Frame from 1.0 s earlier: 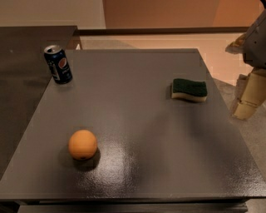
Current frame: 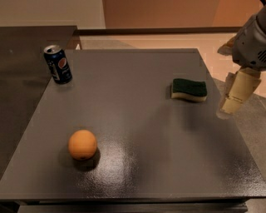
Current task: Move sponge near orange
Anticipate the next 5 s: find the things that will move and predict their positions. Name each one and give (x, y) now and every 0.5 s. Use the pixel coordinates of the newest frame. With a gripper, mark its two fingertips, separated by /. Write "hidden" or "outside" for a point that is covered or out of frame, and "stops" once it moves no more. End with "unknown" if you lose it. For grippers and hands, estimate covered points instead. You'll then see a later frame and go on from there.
green and yellow sponge: (189, 90) (189, 90) (189, 90) (189, 90) (189, 90) (189, 91) (182, 90) (172, 88) (160, 87) (160, 90) (156, 101)
robot gripper: (222, 116)/(219, 52) (210, 108)/(213, 52) (201, 101)/(207, 52) (195, 103)/(201, 59) (189, 105)/(192, 70) (187, 101)/(189, 78) (181, 98)/(180, 79) (171, 96)/(169, 76) (161, 96)/(158, 75) (161, 98)/(156, 77) (158, 109)/(152, 87)

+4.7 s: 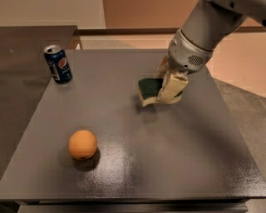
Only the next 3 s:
green and yellow sponge: (160, 92) (155, 105) (147, 118) (137, 128) (134, 132) (133, 133) (133, 136)
robot gripper: (161, 99)/(155, 78) (157, 113)/(150, 92) (149, 125)/(142, 104) (141, 136)/(133, 113) (137, 140)/(129, 116) (136, 142)/(128, 119) (136, 144)/(128, 121)

